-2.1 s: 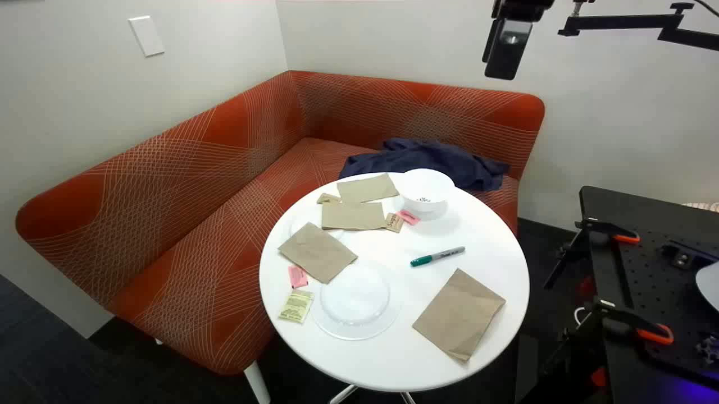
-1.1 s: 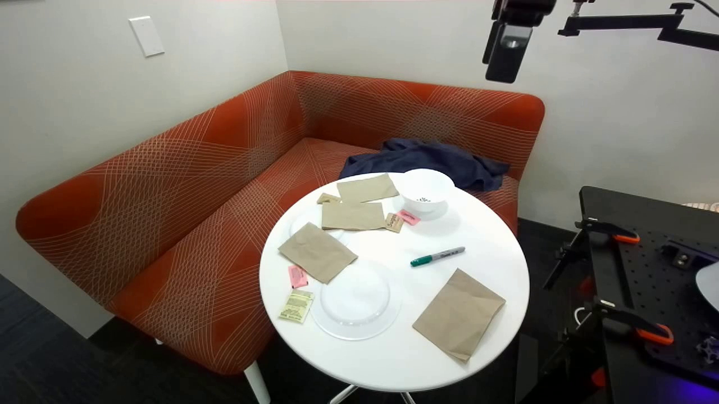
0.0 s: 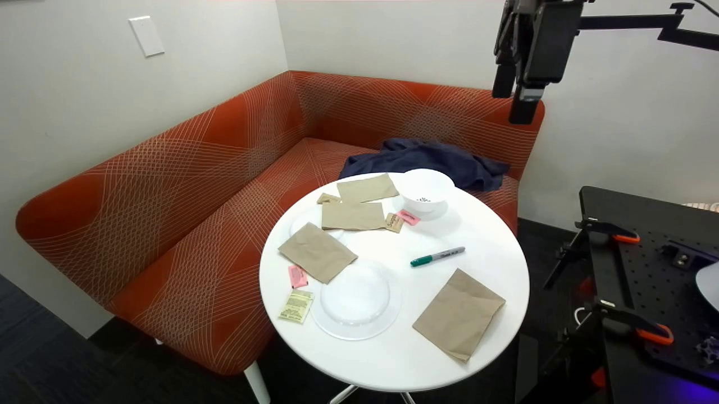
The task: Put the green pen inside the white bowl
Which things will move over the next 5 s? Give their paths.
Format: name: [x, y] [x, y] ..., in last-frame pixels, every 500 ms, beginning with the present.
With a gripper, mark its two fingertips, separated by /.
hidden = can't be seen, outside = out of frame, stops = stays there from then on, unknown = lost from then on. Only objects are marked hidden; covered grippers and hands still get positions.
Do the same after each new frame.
gripper: [499, 97]/[517, 121] [492, 105]/[510, 130] [475, 123]/[495, 153] [471, 130]/[491, 161] [471, 134]/[492, 165] [469, 154]/[498, 182] [458, 170]/[488, 197] [447, 185]/[475, 212] [442, 200]/[468, 226] [437, 212]/[462, 238] [427, 219]/[448, 246]

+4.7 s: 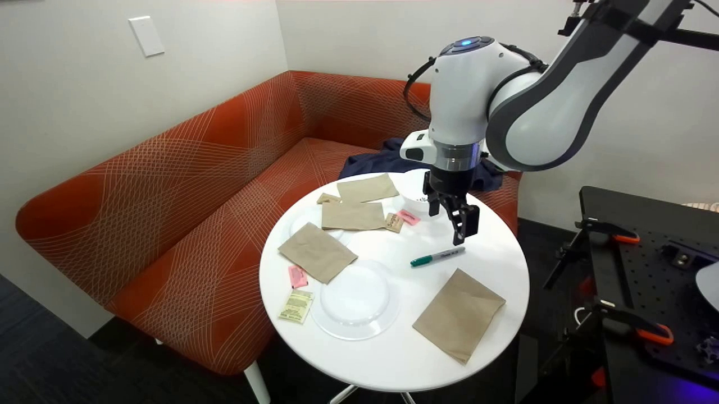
green pen: [437, 257] [437, 257] [437, 257] [437, 257] [437, 256] [438, 252] [439, 248] [416, 222] [400, 187] [407, 152] [426, 134]
gripper: [434, 215]/[457, 241] [425, 222]/[445, 249] [424, 230]/[442, 258] [427, 239]/[444, 265] [435, 250]/[442, 261] [440, 249]/[443, 253] [447, 249]/[450, 253] [414, 219]/[416, 224] [397, 186]/[398, 191] [407, 150]/[406, 153] [432, 131]/[431, 134]

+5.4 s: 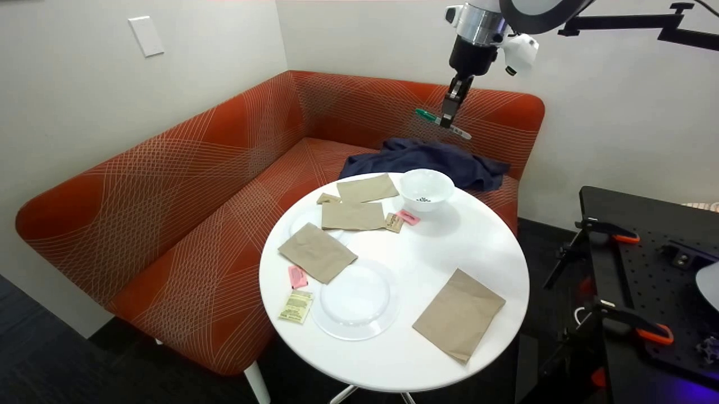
green pen: [443, 123] [453, 124] [458, 132] [452, 135] [438, 139] [426, 148] [415, 156] [408, 166] [412, 180] [414, 189] [416, 188]
gripper: [446, 123]/[444, 125] [456, 123]/[455, 126] [459, 131]/[459, 134] [455, 134]/[454, 137] [439, 138]/[438, 140] [416, 154]/[415, 156] [409, 161]/[408, 163] [413, 162]/[411, 164] [419, 159]/[413, 170] [418, 143]/[407, 160] [429, 124]/[418, 141]

